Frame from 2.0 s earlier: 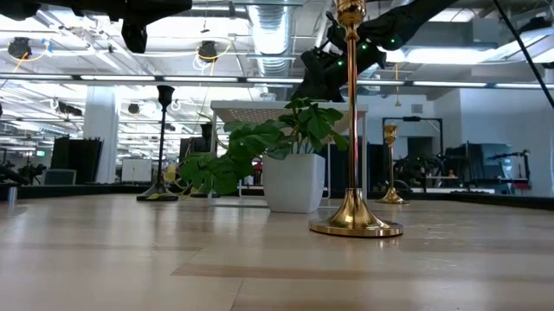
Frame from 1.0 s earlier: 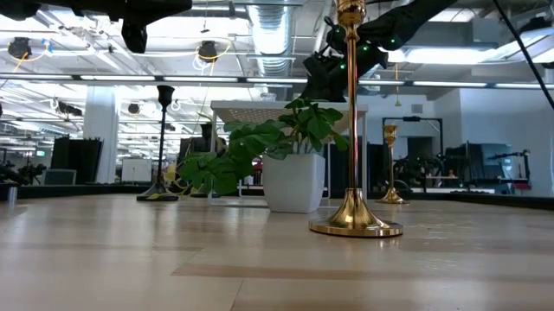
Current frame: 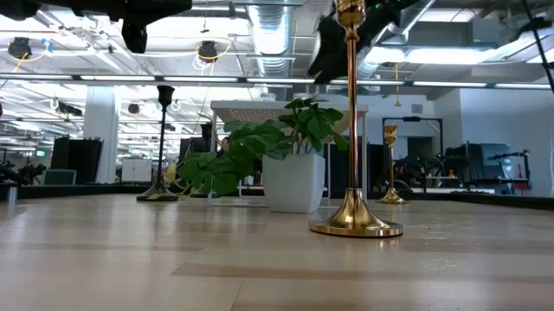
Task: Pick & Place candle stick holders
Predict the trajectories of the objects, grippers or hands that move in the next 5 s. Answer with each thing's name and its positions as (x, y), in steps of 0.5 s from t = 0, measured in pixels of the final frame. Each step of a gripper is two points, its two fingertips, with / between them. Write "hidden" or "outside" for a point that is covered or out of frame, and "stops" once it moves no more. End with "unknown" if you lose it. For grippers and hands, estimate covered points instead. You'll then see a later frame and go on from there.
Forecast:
short gold candlestick holder: (391, 165) (391, 165) (391, 165) (391, 165) (391, 165) (391, 165) (391, 165) (391, 165) (390, 158) (382, 125) (375, 92)
right gripper: (307, 73)/(315, 83) (344, 36)/(349, 44) (383, 22)/(386, 29) (409, 73)/(413, 79) (417, 121)/(424, 128) (407, 135)/(413, 142) (396, 148)/(406, 155) (388, 156)/(401, 162) (385, 152)/(392, 156) (376, 118)/(381, 122) (366, 84)/(370, 88)

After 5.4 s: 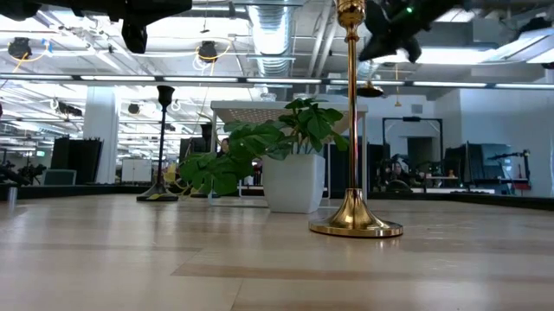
short gold candlestick holder: (369, 65) (331, 69) (310, 74) (305, 78) stops
left gripper: (191, 3)/(190, 7) (191, 3)/(190, 7) (191, 3)/(190, 7) (191, 3)/(190, 7) (191, 3)/(190, 7) (191, 3)/(190, 7) (191, 3)/(190, 7) (191, 7)/(190, 11) (181, 31)/(179, 36) (167, 57)/(165, 61) (155, 76)/(154, 80)
right gripper: (358, 57)/(362, 60) (317, 63)/(321, 66) (295, 71)/(297, 74) (288, 82)/(291, 86) (289, 89)/(293, 92) (291, 84)/(302, 90) (327, 55)/(337, 64) (368, 38)/(373, 44) (380, 52)/(383, 55) (378, 60)/(382, 63) (377, 59)/(380, 62)

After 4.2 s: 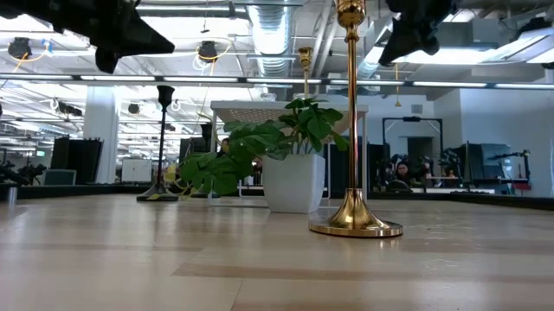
left gripper: (174, 46)/(172, 50) (162, 64)/(161, 69) (151, 83)/(149, 87) (154, 91)/(152, 95) (157, 100)/(155, 103) (159, 102)/(156, 105) (160, 101)/(158, 105) (167, 99)/(165, 103) stops
right gripper: (379, 61)/(383, 64) (378, 60)/(381, 63) (377, 58)/(379, 61) (376, 57)/(378, 60) (375, 56)/(378, 59) (374, 42)/(377, 46) (402, 23)/(406, 41) (462, 37)/(430, 57) (442, 71)/(402, 85) (388, 83)/(357, 122) (342, 52)/(327, 96)

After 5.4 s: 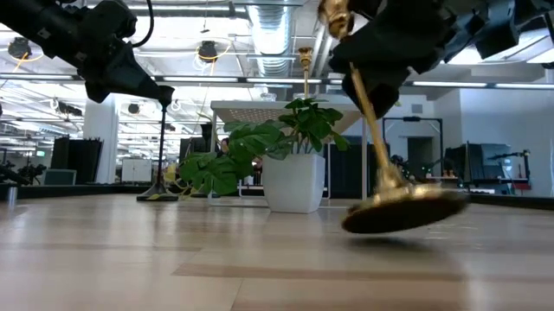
tall gold candlestick holder: (373, 115) (367, 61) (330, 29) (287, 3) (293, 10) (296, 18) (297, 19) (295, 16) (290, 10) stops
left gripper: (170, 98)/(167, 103) (172, 75)/(169, 80) outside outside (259, 17)/(257, 22) (282, 3)/(280, 8) (284, 5)/(282, 10) (284, 10)/(281, 21) (302, 3)/(295, 26) (302, 13)/(298, 24) (302, 16)/(299, 23)
right gripper: (330, 62)/(342, 84) (333, 16)/(347, 46) outside outside outside outside outside outside outside outside outside

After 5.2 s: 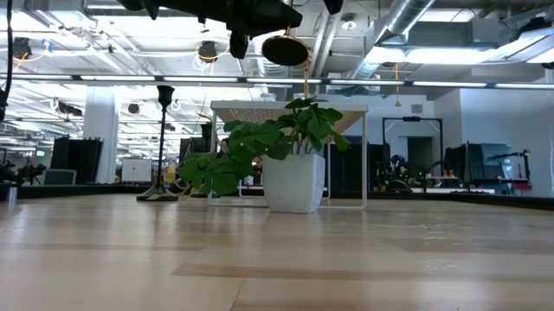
tall gold candlestick holder: (290, 11) (287, 14) (269, 30) (261, 52) (265, 62) (268, 68) stops
left gripper: (301, 16)/(299, 23) (298, 20)/(295, 27) (279, 38)/(277, 43) (269, 65)/(267, 69) (273, 81)/(270, 85) (276, 89)/(274, 93) (271, 96)/(268, 100) (273, 97)/(267, 103) (275, 84)/(260, 94) (248, 53)/(238, 61) (208, 41)/(201, 49)

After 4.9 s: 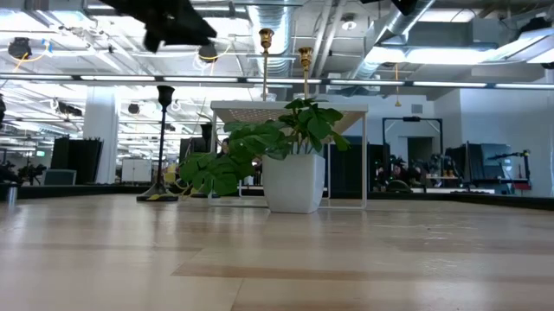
left gripper: (216, 34)/(209, 42) (184, 61)/(179, 68) (147, 101)/(145, 105) (121, 120)/(118, 124) (128, 102)/(125, 106) (135, 119)/(133, 122) (149, 139)/(146, 143) (156, 136)/(153, 140) (161, 129)/(155, 136) (169, 114)/(157, 130) (179, 124)/(165, 135)
right gripper: (360, 0)/(363, 3) (360, 0)/(363, 3) (359, 1)/(362, 4) (355, 6)/(358, 11) (348, 14)/(351, 20) (347, 11)/(350, 17) (347, 7)/(350, 13) (346, 2)/(349, 6) stops

